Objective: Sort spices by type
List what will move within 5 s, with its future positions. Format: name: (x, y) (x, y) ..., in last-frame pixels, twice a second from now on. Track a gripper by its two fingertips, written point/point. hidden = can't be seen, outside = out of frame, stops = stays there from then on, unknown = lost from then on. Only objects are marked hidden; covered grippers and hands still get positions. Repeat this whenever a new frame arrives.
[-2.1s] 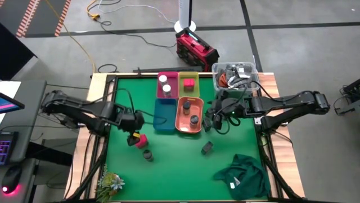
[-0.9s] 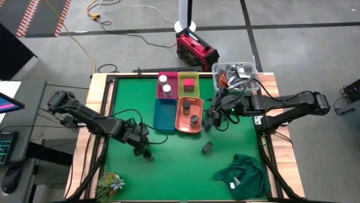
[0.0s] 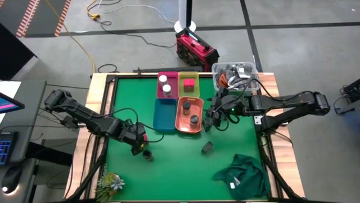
red-lidded spice tin: (143, 141) (143, 140) (146, 138) (159, 122) (174, 103) (186, 88) (187, 86) (187, 88) (188, 89) (190, 90) (191, 91)
robot's left gripper: (138, 134)/(142, 144) (140, 134)/(142, 143) (143, 129)/(144, 137) (159, 119)/(159, 127) (173, 90)/(174, 98) (185, 80)/(186, 87) (185, 83)/(185, 90) (183, 83)/(184, 92) (186, 78)/(186, 88) (187, 88)/(187, 99) (180, 107)/(179, 119)
robot's right gripper: (203, 111)/(206, 100) (203, 111)/(206, 100) (203, 111)/(206, 100) (203, 111)/(206, 100) (203, 111)/(206, 100) (204, 111)/(207, 101) (210, 114)/(213, 104) (209, 116)/(212, 105) (211, 116)/(214, 106) (213, 116)/(217, 107) (213, 117)/(212, 107)

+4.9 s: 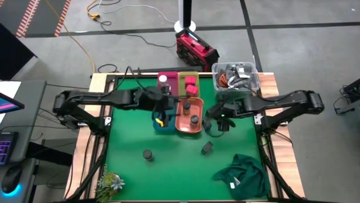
black rectangular spice tin: hidden hidden (210, 106) (200, 104) (191, 102) (177, 102) (164, 106) (160, 110) (163, 111) (166, 111) (168, 111)
robot's left gripper: (181, 103)/(180, 115) (172, 115)/(171, 127) (158, 110)/(160, 122) (151, 105)/(154, 117) (152, 104)/(155, 115) (156, 104)/(159, 115) (154, 103)/(157, 114) (147, 104)/(151, 115) stops
robot's right gripper: (213, 118)/(214, 107) (212, 116)/(210, 106) (213, 117)/(211, 108) (213, 112)/(212, 107) (200, 104)/(200, 97) (182, 104)/(182, 97) (167, 108)/(166, 102) (162, 114)/(160, 108) (162, 111)/(161, 104) (168, 111)/(168, 106) (168, 111)/(167, 103)

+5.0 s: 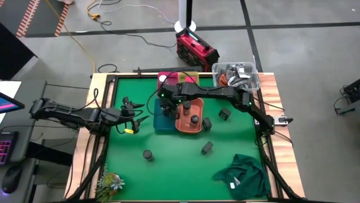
black rectangular spice tin: (206, 125) (206, 125) (206, 125) (206, 125) hidden hidden hidden (199, 117) (177, 113) (165, 116) (164, 118)
robot's right gripper: (168, 111)/(167, 103) (183, 106)/(183, 97) (206, 114)/(209, 105) (205, 122)/(211, 115) (205, 125)/(211, 119) (205, 126)/(211, 119) (207, 127)/(212, 120) (211, 121)/(214, 116) (185, 110)/(186, 103) (169, 117)/(168, 111) (168, 122)/(166, 115)

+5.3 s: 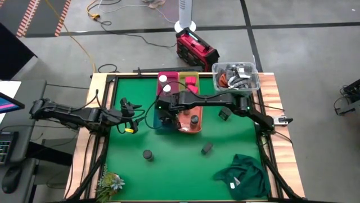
robot's right gripper: (168, 122)/(166, 113) (187, 114)/(186, 103) (203, 131)/(203, 120) (207, 155)/(204, 145) (210, 152)/(205, 143) (206, 147)/(203, 142) (176, 130)/(173, 123) (167, 125)/(165, 119) (167, 124)/(165, 118) (169, 122)/(168, 116) (171, 120)/(169, 110)

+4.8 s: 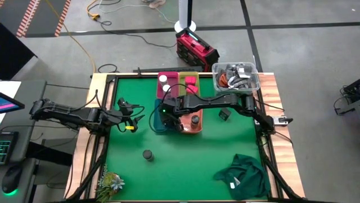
black rectangular spice tin: (224, 114) (224, 114) (224, 114) (224, 114) (224, 114) (211, 115) (194, 116) (178, 118) (171, 119) (166, 120) hidden
robot's right gripper: (169, 123)/(167, 115) (187, 115)/(186, 105) (205, 111)/(207, 101) (223, 113)/(229, 106) (222, 115)/(227, 109) (221, 119)/(224, 115) (207, 113)/(209, 107) (180, 120)/(180, 113) (168, 127)/(166, 121) (169, 120)/(168, 114) (171, 124)/(170, 118)

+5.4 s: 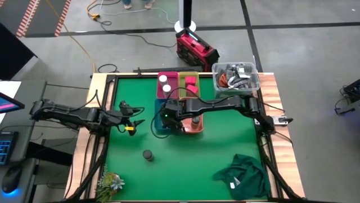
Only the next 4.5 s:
round black-lidded spice jar: (148, 156) (148, 156) (148, 156) (148, 156) (149, 155) (157, 150) (174, 136) (184, 123) stops
robot's left gripper: (141, 111)/(145, 120) (147, 127)/(145, 138) (149, 144)/(146, 155) (152, 148)/(150, 160) (150, 149)/(149, 160) (157, 147)/(156, 154) (174, 130)/(173, 138) (182, 113)/(181, 121) (188, 114)/(188, 122) (187, 114)/(186, 122)
robot's right gripper: (171, 125)/(168, 116) (179, 119)/(177, 110) (189, 106)/(191, 95) (200, 110)/(203, 100) (199, 111)/(202, 101) (198, 112)/(201, 102) (206, 110)/(210, 101) stops

